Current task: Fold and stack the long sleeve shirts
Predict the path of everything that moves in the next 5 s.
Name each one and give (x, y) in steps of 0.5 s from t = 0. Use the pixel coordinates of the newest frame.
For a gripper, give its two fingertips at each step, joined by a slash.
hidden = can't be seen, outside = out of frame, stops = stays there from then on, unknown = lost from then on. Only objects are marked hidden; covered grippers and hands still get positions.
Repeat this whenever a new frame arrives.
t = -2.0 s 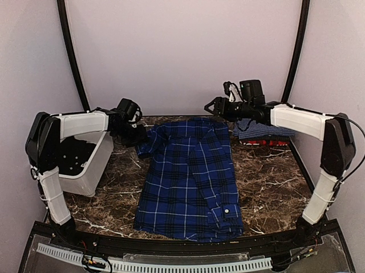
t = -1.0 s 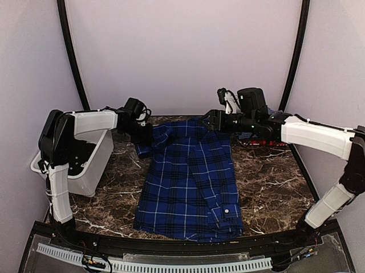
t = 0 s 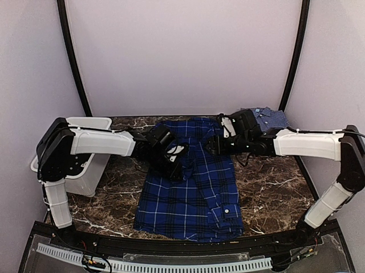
blue plaid long sleeve shirt: (190, 183) (190, 183) (190, 183) (189, 181) (188, 181) (188, 181) (188, 181) (188, 177) (188, 174) stops
robot's left gripper: (181, 179)/(181, 179) (174, 175)/(175, 176) (161, 153)/(161, 153) (157, 155)/(158, 156) (156, 152)/(156, 152) (156, 151)/(157, 151) (151, 137)/(164, 152) (133, 149)/(152, 155) (127, 190)/(143, 190) (133, 214)/(140, 213) (132, 222)/(138, 221)
robot's right gripper: (203, 147)/(216, 147) (190, 161)/(201, 154) (182, 159)/(192, 142) (172, 154)/(178, 132) (170, 165)/(171, 148) (168, 156)/(168, 154) (170, 147)/(170, 147) (173, 114)/(173, 114) (186, 92)/(186, 92) (189, 91)/(189, 91) (191, 87)/(191, 87)

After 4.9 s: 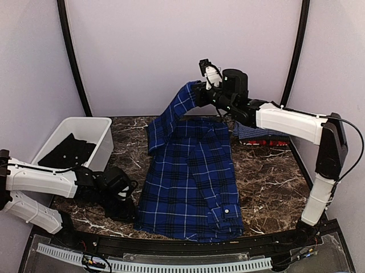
blue plaid long sleeve shirt: (189, 173) (189, 173) (193, 173) (197, 171) (202, 170) (207, 171) (208, 171) (208, 171) (208, 172) (208, 174) (208, 176)
robot's left gripper: (132, 221)/(138, 220) (138, 225)/(138, 225) (142, 216)/(142, 216) (157, 214)/(157, 214) (176, 216)/(176, 216) (185, 217)/(186, 217) (192, 218)/(192, 219) (191, 220)/(191, 220) (191, 222)/(191, 223) (195, 220)/(200, 224) (192, 185)/(196, 185)
robot's right gripper: (191, 87)/(191, 87) (192, 87)/(192, 87) (209, 77)/(209, 77) (227, 73)/(227, 73) (244, 75)/(244, 75) (257, 78)/(257, 78) (261, 78)/(261, 78) (260, 74)/(260, 74) (260, 74)/(260, 74) (259, 87)/(259, 87) (255, 95)/(255, 95)

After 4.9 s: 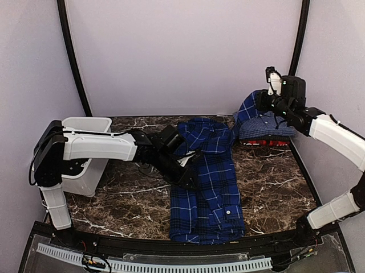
blue plaid long sleeve shirt: (208, 176) (208, 178) (208, 180) (206, 183) (206, 184) stops
robot's left gripper: (194, 189)/(198, 190) (192, 184)/(194, 184) (194, 187)/(198, 187) (180, 202)/(182, 202) (170, 220)/(173, 220) (168, 234)/(171, 235) (176, 217)/(179, 219) (195, 212)/(198, 213) (196, 224)/(200, 225) (196, 209)/(203, 209) (167, 180)/(174, 178)
robot's right gripper: (256, 94)/(256, 94) (245, 109)/(245, 109) (235, 119)/(235, 119) (212, 135)/(212, 135) (195, 147)/(195, 147) (194, 152)/(194, 152) (201, 145)/(201, 145) (221, 133)/(221, 133) (222, 138)/(222, 138) (212, 152)/(212, 152) (195, 192)/(195, 192)

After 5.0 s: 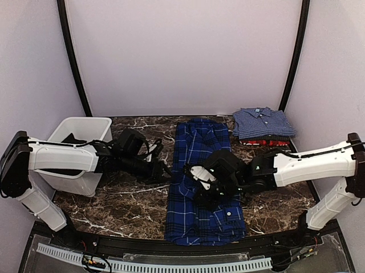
robot's left gripper: (167, 181)/(174, 178) (166, 182)/(173, 179) (165, 185)/(173, 183) (166, 189)/(173, 186) (173, 193)/(177, 192) (182, 188)/(185, 187) stops
robot's right gripper: (194, 199)/(194, 199) (188, 208)/(188, 208) (181, 212)/(181, 212) (177, 215)/(186, 205) (192, 157)/(196, 157) (197, 148)/(197, 148) (202, 146)/(202, 146) (194, 130)/(194, 130) (190, 136)/(190, 136) (189, 131)/(189, 131) (189, 131)/(189, 131)

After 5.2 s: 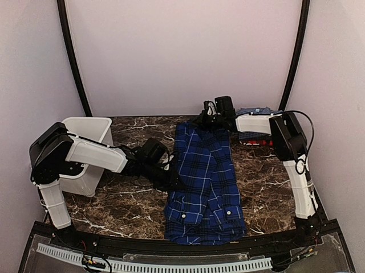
robot's left gripper: (181, 189)/(185, 188) (183, 185)/(186, 184) (168, 189)/(172, 188) (166, 208)/(170, 208) (171, 216)/(175, 216) (166, 208)/(174, 208) (156, 208)/(163, 206) (158, 215)/(165, 212) (162, 219)/(169, 216) (167, 221)/(172, 218) (169, 222)/(171, 220)
robot's right gripper: (191, 124)/(191, 124) (201, 152)/(201, 152) (207, 163)/(207, 163) (210, 166)/(210, 166) (211, 164)/(211, 164) (224, 167)/(228, 169) (240, 193)/(245, 196) (242, 208)/(248, 212) (241, 217)/(246, 220) (240, 216)/(243, 219) (237, 219)/(240, 221)

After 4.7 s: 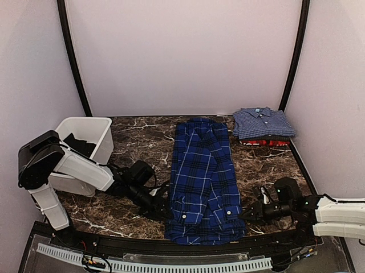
blue plaid long sleeve shirt: (204, 185) (204, 185) (203, 184) (201, 177) (202, 160) (200, 161) (197, 168) (196, 167) (197, 163) (198, 160) (199, 159)
robot's left gripper: (168, 221)/(173, 218) (170, 222)/(170, 221) (169, 218)/(169, 218) (168, 206)/(168, 206) (176, 167)/(176, 166) (175, 166)/(175, 166) (168, 180)/(168, 180) (169, 176)/(169, 176) (170, 174)/(171, 171) (165, 169)/(171, 158) (164, 161)/(171, 152)
robot's right gripper: (239, 217)/(242, 220) (236, 221)/(238, 222) (236, 219)/(236, 219) (231, 199)/(231, 199) (230, 165)/(230, 165) (224, 164)/(224, 164) (218, 181)/(218, 181) (221, 173)/(221, 173) (221, 171)/(221, 171) (221, 157)/(228, 162) (220, 158)/(229, 162)

